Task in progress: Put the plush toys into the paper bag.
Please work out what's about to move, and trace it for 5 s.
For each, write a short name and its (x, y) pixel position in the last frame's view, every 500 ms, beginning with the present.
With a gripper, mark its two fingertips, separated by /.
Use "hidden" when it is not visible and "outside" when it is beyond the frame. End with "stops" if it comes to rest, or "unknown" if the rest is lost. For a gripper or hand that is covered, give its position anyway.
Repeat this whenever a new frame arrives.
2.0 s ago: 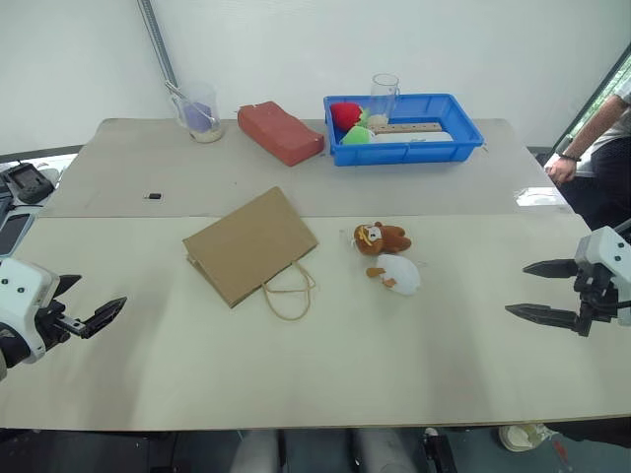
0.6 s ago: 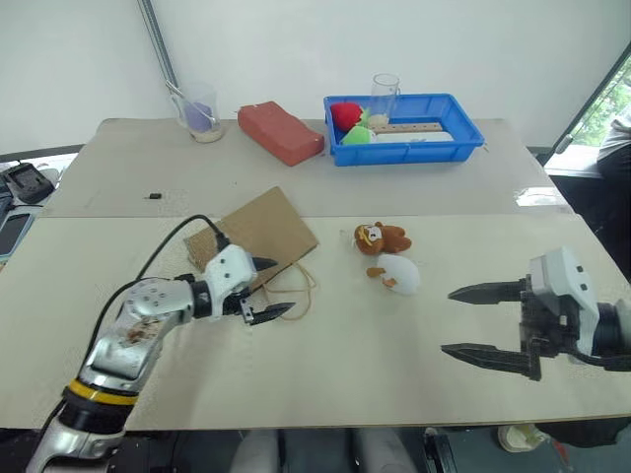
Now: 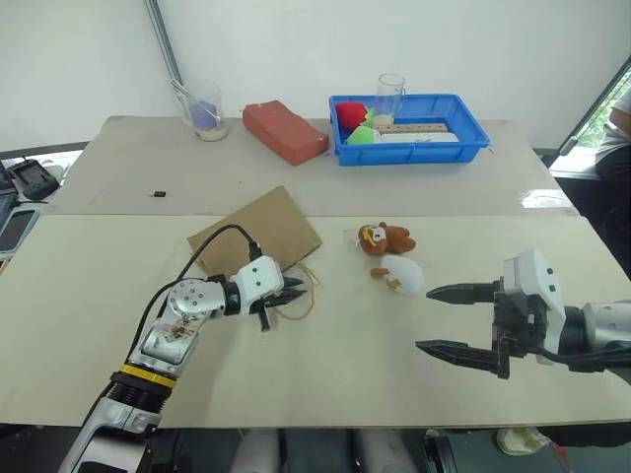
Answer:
brown paper bag: (254, 246) (260, 257) (263, 253) (262, 252) (258, 252) (255, 237) (252, 226) (261, 240) (268, 241) stops
left gripper: (304, 282)/(307, 291) (305, 276)/(307, 280) (298, 244)/(300, 247) (298, 235)/(300, 237) (292, 217)/(294, 220) (291, 163)/(294, 166) (291, 119)/(294, 123) (304, 191)/(306, 195) (309, 209)/(311, 212) (308, 219)/(311, 222) (303, 218)/(306, 222)
right gripper: (426, 295)/(414, 344) (377, 292)/(365, 333) (299, 275)/(297, 278) (277, 268)/(274, 272) (257, 269)/(254, 275) (263, 264)/(259, 269) (267, 259)/(263, 265) (272, 260)/(269, 266) (327, 266)/(320, 277) (389, 265)/(375, 291) (400, 265)/(388, 282)

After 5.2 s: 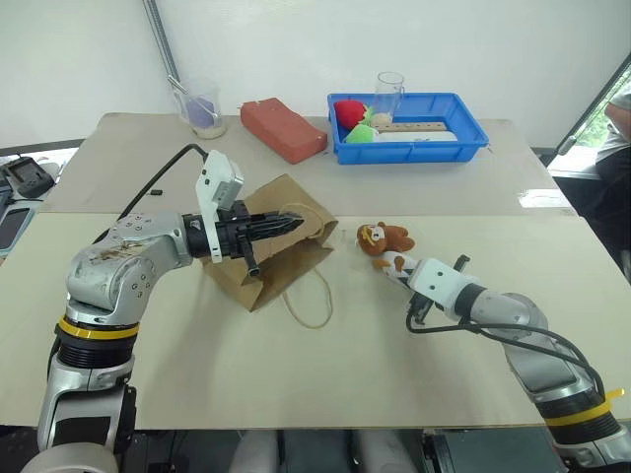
white plush toy: (399, 268) (341, 265) hidden (273, 263) stops
brown plush toy: (382, 238) (382, 238) (382, 238) (382, 238) (382, 239) (379, 240) (348, 244) (303, 245) (296, 241) stops
left gripper: (302, 217)/(305, 221) (305, 210)/(308, 213) (315, 208)/(317, 211) (315, 206)/(318, 210) (315, 205)/(318, 209) (315, 205)/(317, 208) (315, 204)/(318, 207) (318, 203)/(320, 206) (319, 204)/(322, 207) (317, 206)/(320, 209) (312, 207)/(315, 210)
right gripper: (399, 266)/(388, 277) (332, 262)/(326, 273) (274, 256)/(268, 266) (307, 252)/(292, 281) (353, 245)/(339, 270) (389, 237)/(380, 251) (354, 240)/(349, 251) (306, 241)/(298, 255) (300, 237)/(286, 262) (326, 253)/(305, 287) (347, 296)/(330, 311)

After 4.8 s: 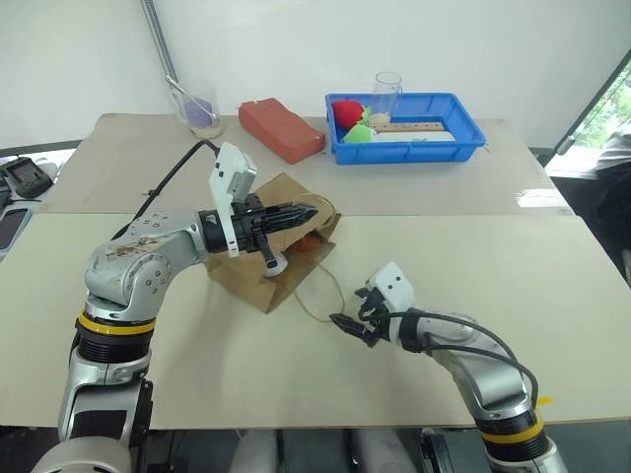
brown paper bag: (272, 241) (275, 238) (291, 221) (314, 222) (317, 224) (317, 224) (325, 222) (328, 224) (330, 225) (335, 223) (343, 234)
white plush toy: (273, 263) (275, 259) (284, 239) hidden hidden hidden hidden hidden hidden hidden hidden
brown plush toy: (300, 240) (301, 236) (310, 212) (329, 210) (332, 209) (332, 209) (340, 207) (340, 207) hidden hidden hidden
left gripper: (315, 208)/(318, 211) (305, 196)/(307, 199) (295, 144)/(297, 147) (313, 136)/(314, 139) (301, 140)/(312, 156) (246, 139)/(275, 165) (249, 213)/(279, 237) (278, 216)/(305, 246) (289, 222)/(315, 254) (299, 221)/(313, 234) (304, 227)/(312, 234)
right gripper: (354, 293)/(328, 316) (345, 283)/(341, 287) (383, 194)/(380, 197) (395, 169)/(392, 172) (392, 161)/(386, 165) (452, 176)/(418, 202) (409, 196)/(388, 237) (402, 207)/(385, 251) (402, 220)/(387, 264) (405, 218)/(389, 262) (423, 224)/(405, 268)

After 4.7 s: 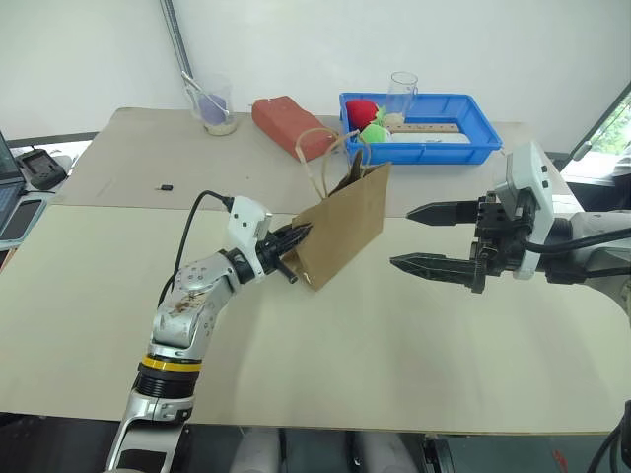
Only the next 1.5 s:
brown paper bag: (339, 222) (346, 241) (352, 261) (354, 274)
left gripper: (305, 221)/(313, 225) (304, 232)/(311, 239) (303, 243)/(310, 254) (300, 242)/(307, 271)
right gripper: (405, 216)/(389, 260) (434, 229)/(416, 274) (464, 242)/(443, 287) (480, 245)/(459, 292)

